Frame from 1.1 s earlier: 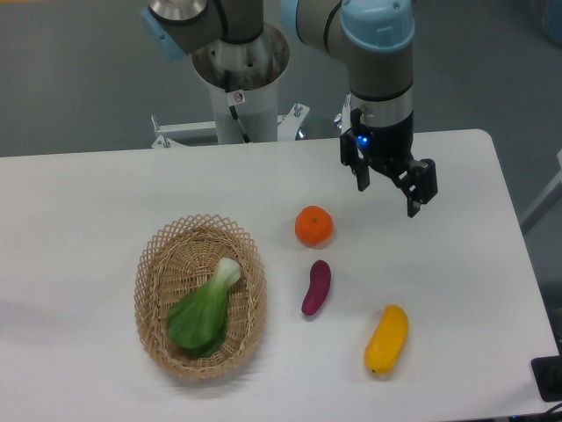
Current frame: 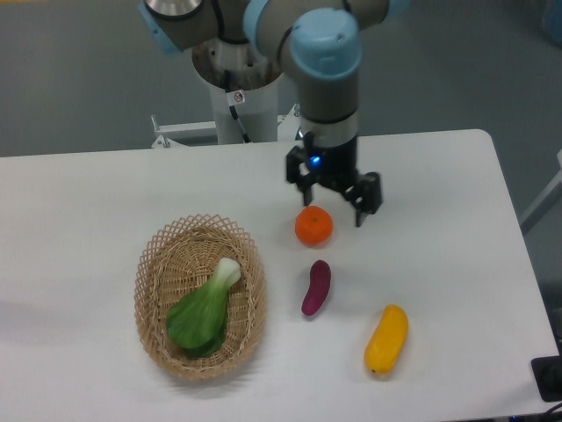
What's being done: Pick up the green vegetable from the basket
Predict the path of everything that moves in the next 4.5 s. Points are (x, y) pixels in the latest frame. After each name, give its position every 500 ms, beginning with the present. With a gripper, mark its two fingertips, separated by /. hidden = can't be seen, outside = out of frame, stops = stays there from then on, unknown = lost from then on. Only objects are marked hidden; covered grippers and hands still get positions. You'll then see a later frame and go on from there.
green bok choy: (203, 311) (203, 311) (203, 311) (203, 311) (202, 311) (200, 311) (201, 316) (222, 321) (279, 316) (344, 288)
gripper: (357, 221)/(309, 203) (283, 249)/(238, 229) (245, 278)/(203, 257) (238, 281)/(198, 260) (237, 284)/(197, 263) (233, 280)/(215, 270) (229, 280)/(219, 275) (244, 284)/(233, 279) (304, 278)/(292, 273) (371, 253)/(359, 248)

